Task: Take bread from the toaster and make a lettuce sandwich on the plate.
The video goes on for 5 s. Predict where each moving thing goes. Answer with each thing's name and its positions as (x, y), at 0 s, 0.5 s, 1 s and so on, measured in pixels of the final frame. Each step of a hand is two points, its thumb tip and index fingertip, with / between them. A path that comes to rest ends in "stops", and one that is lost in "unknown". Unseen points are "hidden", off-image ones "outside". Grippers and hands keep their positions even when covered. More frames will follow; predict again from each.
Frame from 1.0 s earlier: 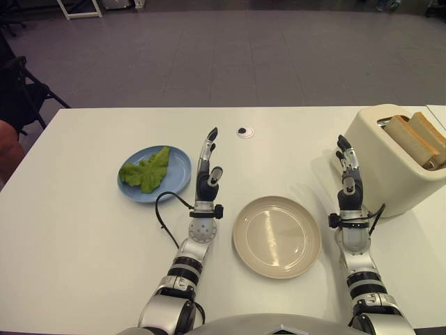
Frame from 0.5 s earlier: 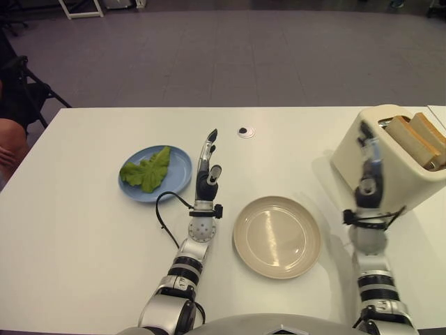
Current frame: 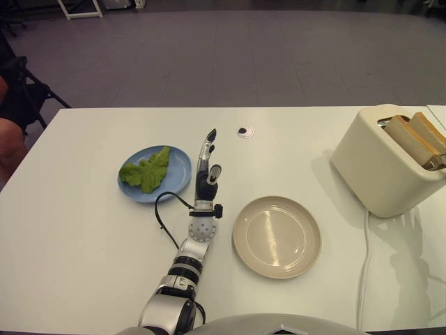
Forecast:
bread slice: (427, 137) (435, 123) (443, 108) (325, 199) (278, 237) (277, 237) (277, 237) (277, 237) (277, 235) stops
bread slice: (409, 144) (409, 144) (409, 144) (409, 144) (409, 144) (409, 144) (409, 144) (409, 144) (409, 144) (409, 144) (379, 152)
green lettuce leaf: (147, 171) (147, 171) (147, 171) (147, 171) (147, 171) (151, 167) (157, 161) (172, 162) (221, 195) (270, 228) (280, 234)
left robot hand: (217, 166)/(215, 129) (218, 168)/(215, 130) (218, 170)/(216, 131) (220, 168)/(218, 129) (206, 163)/(196, 106) (191, 160)/(179, 99) (182, 161)/(174, 112) (183, 170)/(180, 130) (227, 208)/(232, 164) (271, 247)/(285, 199) (263, 239)/(273, 188)
right robot hand: (428, 166)/(444, 155) outside outside (292, 222)/(294, 209) (302, 216)/(297, 189) (305, 214)/(296, 178) (301, 216)/(291, 181) (308, 214)/(300, 181) (361, 190)/(363, 169) (414, 166)/(426, 158) (397, 162)/(409, 154)

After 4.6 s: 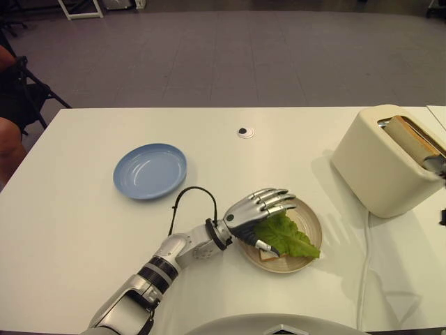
bread slice: (277, 233) (277, 233) (277, 233) (277, 233) (275, 235) (274, 235) (273, 226) (272, 212) (270, 190) (269, 171) (270, 170)
bread slice: (409, 144) (372, 154) (335, 165) (299, 190) (277, 228) (271, 230) (270, 219) (268, 204) (266, 181) (266, 162) (266, 162)
green lettuce leaf: (280, 234) (280, 234) (280, 234) (280, 234) (277, 237) (275, 237) (274, 228) (272, 213) (270, 191) (269, 171) (270, 171)
beige plate: (279, 232) (279, 232) (279, 232) (279, 232) (278, 234) (276, 235) (275, 226) (273, 211) (272, 189) (271, 169) (271, 169)
left robot hand: (279, 255)/(295, 206) (259, 235)/(267, 184) (239, 215)/(239, 162) (222, 200)/(215, 144) (243, 267)/(264, 217) (259, 309)/(296, 263) (262, 293)/(287, 253) (265, 270)/(272, 242) (262, 235)/(258, 217) (226, 196)/(232, 160) (187, 184)/(205, 118)
right robot hand: (424, 161)/(439, 156) (390, 162)/(402, 153) (356, 164)/(365, 151) (319, 178)/(324, 164) (289, 211)/(291, 199) (324, 183)/(310, 158) (330, 190)/(312, 159) (292, 235)/(286, 211) (271, 242)/(271, 225) (302, 193)/(296, 162) (346, 164)/(334, 105)

